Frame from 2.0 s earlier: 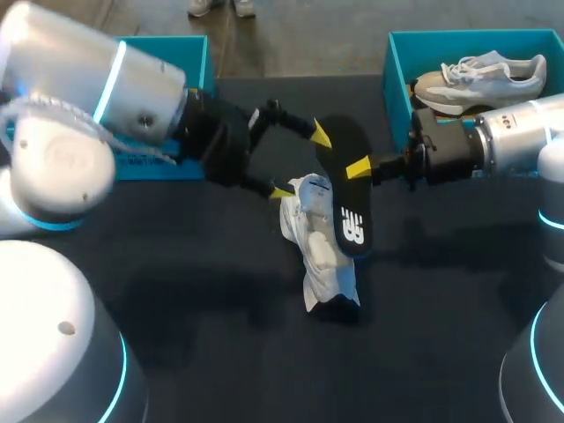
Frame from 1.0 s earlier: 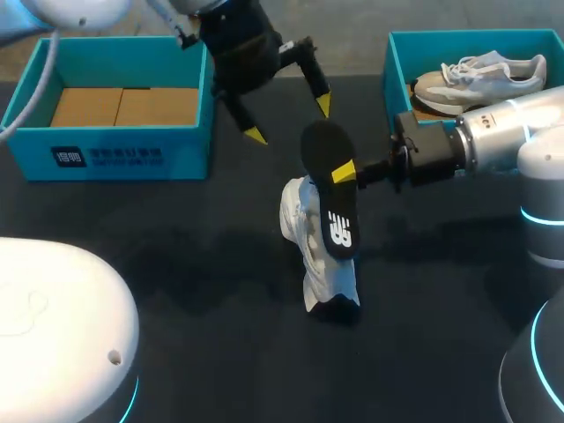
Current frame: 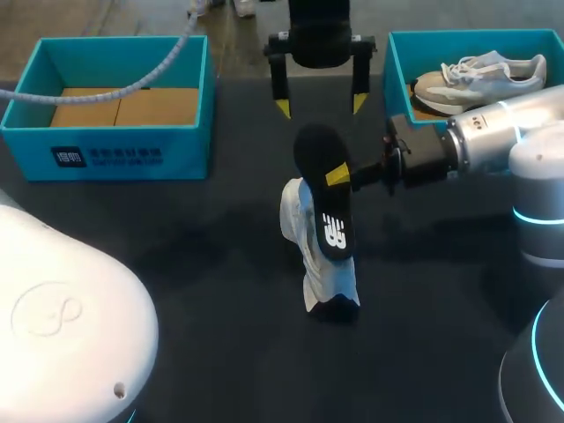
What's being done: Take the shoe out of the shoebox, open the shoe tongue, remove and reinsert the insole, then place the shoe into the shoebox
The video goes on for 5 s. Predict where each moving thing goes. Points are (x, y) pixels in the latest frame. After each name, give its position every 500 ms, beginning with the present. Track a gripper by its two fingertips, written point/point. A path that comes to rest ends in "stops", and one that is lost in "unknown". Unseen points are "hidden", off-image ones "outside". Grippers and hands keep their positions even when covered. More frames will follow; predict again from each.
black insole with blue underside: (325, 190) (325, 190) (327, 189) (329, 188) (331, 187) (336, 185) (344, 183) (352, 181) (350, 176) (340, 173) (329, 168)
robot's left gripper: (349, 109)/(292, 114) (361, 107)/(303, 113) (364, 104)/(306, 112) (369, 97)/(311, 110) (353, 95)/(299, 116) (344, 98)/(296, 127) (330, 103)/(291, 139) (314, 112)/(287, 149) (310, 117)/(297, 156) (312, 118)/(309, 157) (324, 121)/(320, 159)
robot's right gripper: (327, 183)/(328, 184) (327, 182)/(327, 183) (329, 181)/(329, 182) (330, 181)/(330, 182) (332, 179)/(332, 180) (337, 176)/(337, 177) (345, 173)/(346, 174) (355, 170)/(355, 171) (354, 162)/(354, 163) (343, 161)/(343, 162) (330, 158)/(330, 159)

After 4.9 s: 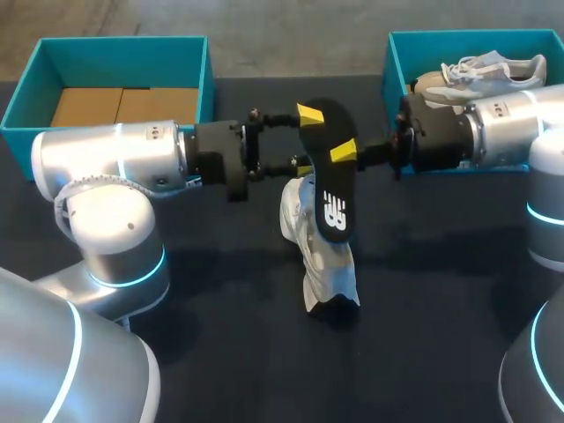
black insole with blue underside: (330, 169) (328, 166) (327, 168) (329, 175) (328, 182) (323, 189) (319, 188) (317, 185) (314, 182) (315, 185) (316, 201)
robot's left gripper: (322, 119)/(318, 158) (323, 134)/(321, 154) (322, 141)/(321, 150) (324, 152)/(324, 155) (323, 161)/(323, 164) (313, 168)/(313, 171) (310, 168)/(310, 172) (310, 168)/(310, 172) (310, 170)/(310, 173) (313, 179)/(313, 182) (312, 202)/(312, 205)
robot's right gripper: (331, 159)/(332, 160) (329, 155)/(329, 156) (328, 157)/(328, 159) (328, 155)/(329, 164) (344, 153)/(355, 172) (361, 177)/(373, 170) (361, 174)/(374, 163) (360, 174)/(373, 163) (377, 194)/(390, 170) (382, 219)/(390, 187) (376, 243)/(385, 210)

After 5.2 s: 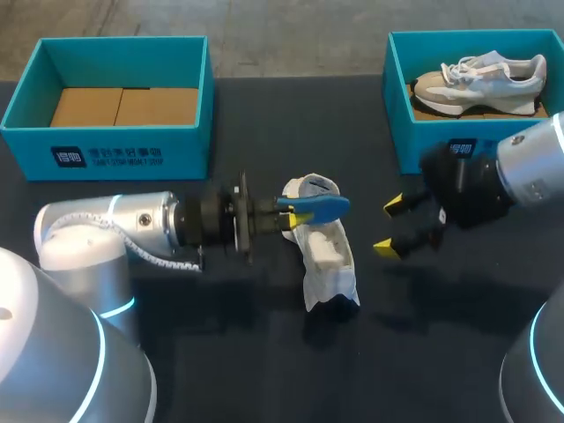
black insole with blue underside: (316, 210) (321, 218) (329, 227) (330, 237) (327, 245) (328, 248) (329, 251) stops
robot's left gripper: (313, 209)/(313, 212) (318, 217)/(319, 220) (327, 226)/(327, 229) (325, 235)/(326, 238) (319, 243)/(319, 246) (323, 242)/(323, 245) (323, 250)/(323, 253) stops
robot's right gripper: (378, 250)/(387, 215) (385, 265)/(394, 228) (393, 277)/(397, 235) (400, 290)/(404, 250) (400, 295)/(404, 256) stops

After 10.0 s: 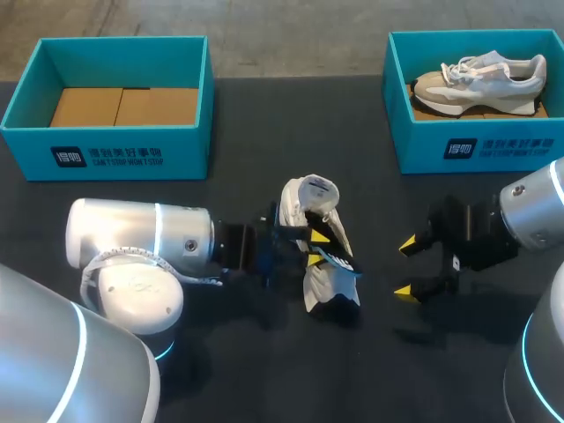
robot's left gripper: (326, 244)/(325, 253) (329, 239)/(326, 258) (324, 256)/(324, 257) (326, 250)/(326, 253) (332, 243)/(329, 262) (330, 254)/(330, 256) (330, 255)/(330, 256) (334, 240)/(331, 257) (334, 255)/(334, 258) (330, 254)/(330, 256) (335, 242)/(332, 255)
robot's right gripper: (399, 295)/(404, 256) (399, 295)/(404, 256) (399, 295)/(404, 256) (399, 295)/(404, 256) (399, 295)/(404, 256) (398, 291)/(403, 252) (389, 279)/(393, 238) stops

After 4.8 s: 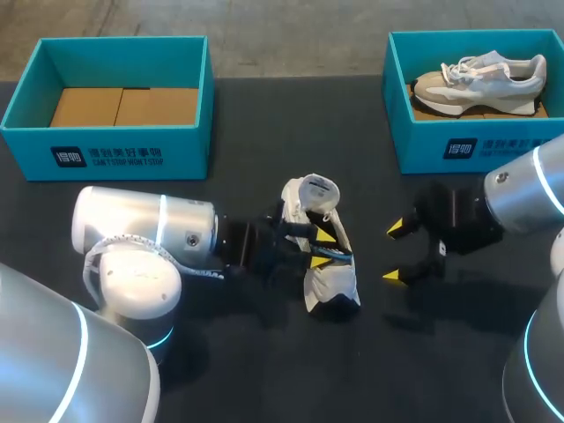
robot's left gripper: (333, 242)/(330, 256) (334, 254)/(334, 256) (330, 253)/(330, 255) (335, 229)/(330, 261) (337, 220)/(324, 266) (335, 216)/(312, 260) (335, 215)/(299, 251) (342, 214)/(298, 242) (338, 227)/(290, 244) (344, 226)/(301, 232) (330, 233)/(324, 233)
robot's right gripper: (388, 279)/(392, 239) (389, 280)/(393, 240) (389, 282)/(394, 242) (389, 282)/(393, 242) (388, 281)/(392, 241) (393, 276)/(396, 236) (397, 265)/(399, 227) (403, 260)/(405, 222) (429, 251)/(430, 213) (476, 231)/(474, 194) (504, 218)/(502, 183)

